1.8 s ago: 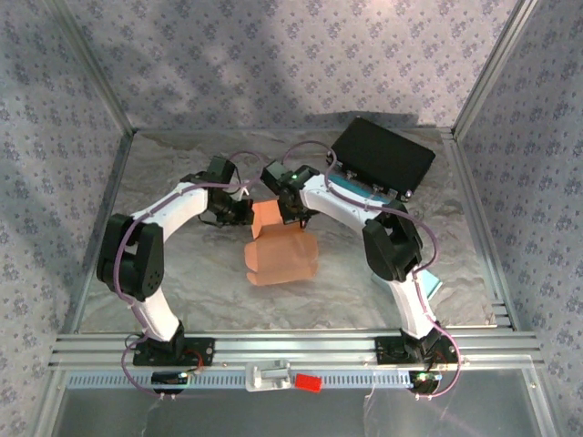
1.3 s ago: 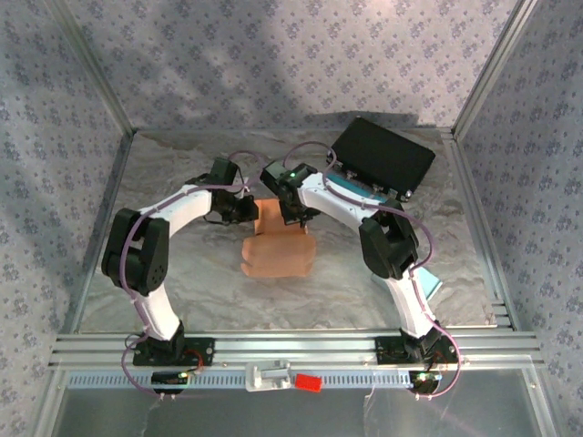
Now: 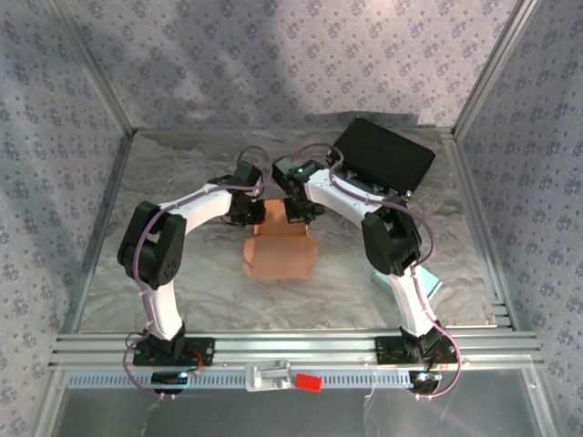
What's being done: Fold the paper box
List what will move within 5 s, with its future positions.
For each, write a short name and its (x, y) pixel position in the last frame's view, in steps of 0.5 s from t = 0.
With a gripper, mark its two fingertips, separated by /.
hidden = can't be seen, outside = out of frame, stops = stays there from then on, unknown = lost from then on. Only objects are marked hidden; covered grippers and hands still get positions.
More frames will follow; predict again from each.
robot's left gripper: (257, 221)/(260, 220) (254, 219)/(260, 219) (251, 208)/(266, 207) (249, 213)/(264, 213) (250, 222)/(259, 222) (255, 223)/(257, 223) (257, 223)/(258, 223) (257, 224)/(259, 224) (252, 218)/(268, 217) (235, 180)/(253, 174) (203, 230)/(218, 226)
robot's right gripper: (305, 219)/(305, 219) (304, 219)/(305, 219) (302, 219)/(303, 219) (301, 219)/(301, 219) (302, 219)/(302, 219) (303, 233)/(313, 231) (302, 231)/(312, 230) (306, 229)/(312, 228) (309, 232)/(310, 232) (315, 249)/(316, 249) (303, 257)/(303, 257)

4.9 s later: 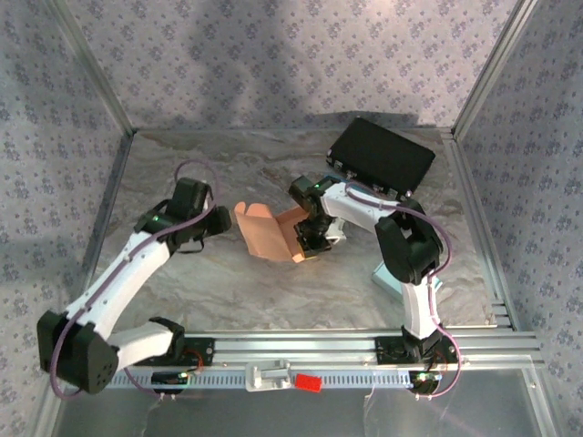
orange paper box: (275, 234) (270, 233) (270, 232) (271, 232) (272, 232) (272, 232) (276, 238) (280, 243) (283, 247) (284, 243) (283, 242)
robot's left gripper: (210, 223)/(225, 219) (208, 253)/(220, 248) (218, 248)/(229, 242) (214, 237)/(226, 231) (214, 242)/(227, 233) (232, 224)/(242, 216) (235, 221)/(237, 220) (246, 209)/(246, 209) (265, 213)/(265, 213) (279, 210)/(279, 210) (280, 208)/(280, 209)
robot's right gripper: (306, 256)/(306, 256) (288, 253)/(291, 264) (292, 207)/(302, 227) (280, 206)/(292, 197) (266, 198)/(270, 185) (267, 202)/(272, 190) (269, 192)/(274, 182) (282, 192)/(289, 180) (306, 211)/(315, 199) (306, 218)/(313, 209) (305, 219)/(308, 215)

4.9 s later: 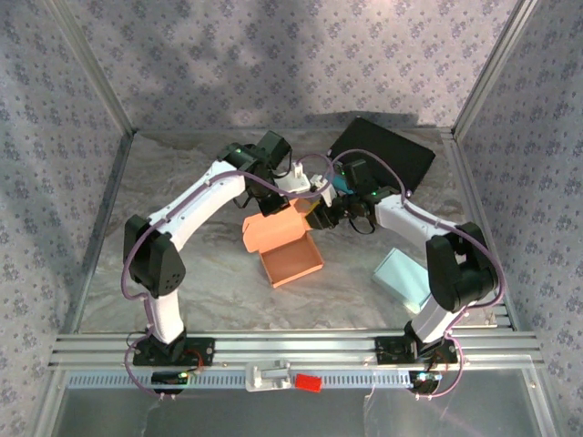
orange paper box: (282, 241) (283, 243) (286, 245) (295, 245) (297, 244) (295, 240) (296, 239) (294, 229) (291, 219) (286, 207) (281, 196)
robot's left gripper: (280, 208)/(280, 208) (281, 209)/(282, 209) (269, 193)/(280, 206) (249, 223)/(264, 232) (252, 239)/(264, 245) (259, 235)/(263, 237) (254, 234)/(261, 237) (260, 233)/(262, 233) (261, 215)/(262, 215) (255, 188)/(256, 188) (254, 183)/(254, 183)
robot's right gripper: (304, 219)/(308, 214) (304, 214)/(306, 213) (309, 216)/(309, 216) (312, 214)/(313, 214) (313, 213)/(313, 213) (313, 212)/(314, 212) (317, 211)/(318, 211) (316, 211)/(317, 211) (316, 202)/(316, 202) (305, 184)/(305, 184) (300, 172)/(300, 172)

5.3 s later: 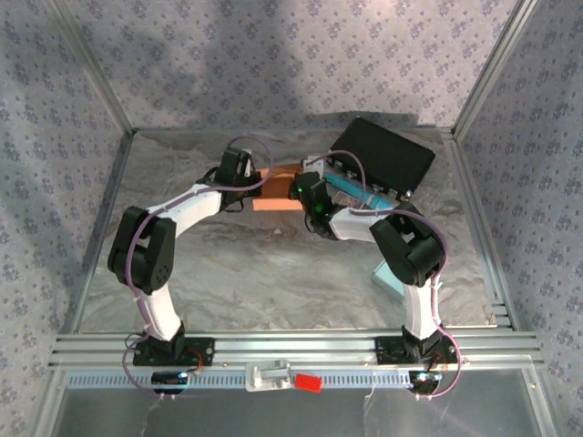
orange paper box: (278, 188) (282, 192) (287, 197) (293, 203) (296, 208) (298, 211) (299, 214) (299, 215) (298, 217) (293, 228) (288, 238)
robot's left gripper: (255, 183)/(256, 183) (260, 188)/(260, 188) (265, 190)/(266, 190) (269, 196)/(269, 196) (271, 205)/(274, 205) (262, 225)/(273, 224) (245, 214)/(262, 209) (263, 196)/(277, 193) (271, 206)/(283, 204) (269, 226)/(278, 224) (253, 239)/(264, 237)
robot's right gripper: (301, 174)/(301, 174) (297, 184)/(310, 185) (307, 185)/(324, 198) (318, 162)/(330, 178) (312, 198)/(323, 209) (312, 213)/(321, 222) (312, 213)/(323, 223) (311, 211)/(328, 222) (309, 216)/(327, 226) (306, 219)/(322, 226) (297, 237)/(314, 241)

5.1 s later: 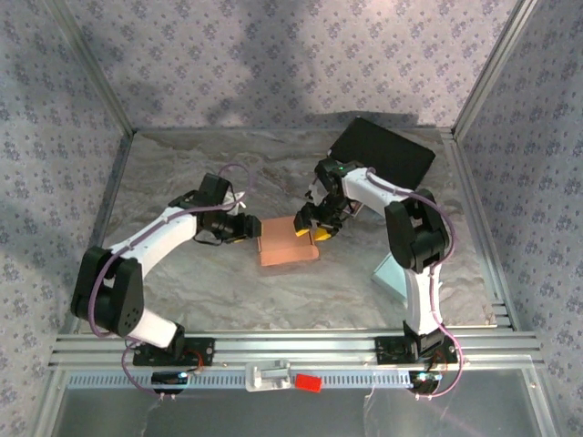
robot's left gripper: (249, 237)/(261, 234) (251, 236)/(263, 233) (254, 235)/(263, 232) (254, 238)/(263, 235) (257, 237)/(263, 234) (259, 234)/(259, 234) (257, 233)/(257, 233) (256, 234)/(258, 233) (252, 215)/(265, 219) (260, 235)/(267, 258) (267, 232)/(272, 254)
robot's right gripper: (298, 235)/(314, 238) (299, 226)/(315, 230) (300, 230)/(314, 234) (306, 228)/(323, 234) (305, 223)/(321, 231) (304, 224)/(319, 233) (298, 224)/(312, 234) (297, 224)/(305, 234) (297, 219)/(302, 230) (300, 216)/(306, 228) (304, 222)/(310, 233)

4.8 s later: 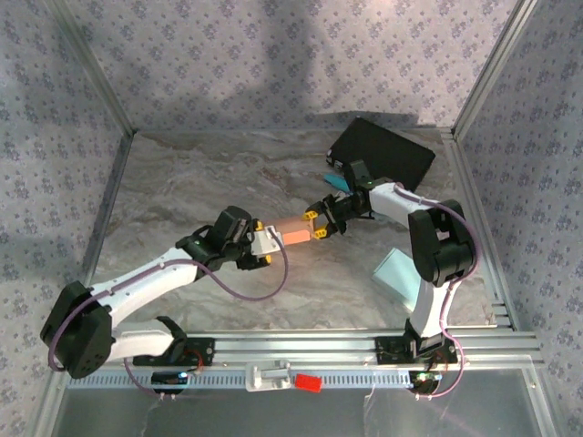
orange paper box: (287, 233) (288, 236) (291, 239) (287, 246) (282, 253) (280, 255) (280, 247) stops
robot's left gripper: (262, 231)/(268, 255) (273, 230)/(276, 248) (274, 241)/(275, 253) (266, 264)/(268, 275) (266, 262)/(270, 272) (268, 256)/(272, 266) (271, 247)/(273, 257) stops
robot's right gripper: (304, 221)/(310, 232) (303, 224)/(310, 237) (311, 219)/(321, 239) (333, 224)/(347, 236) (305, 245)/(319, 255) (317, 234)/(330, 243) (314, 221)/(323, 221) (310, 230)/(317, 228) (309, 227)/(313, 226) stops

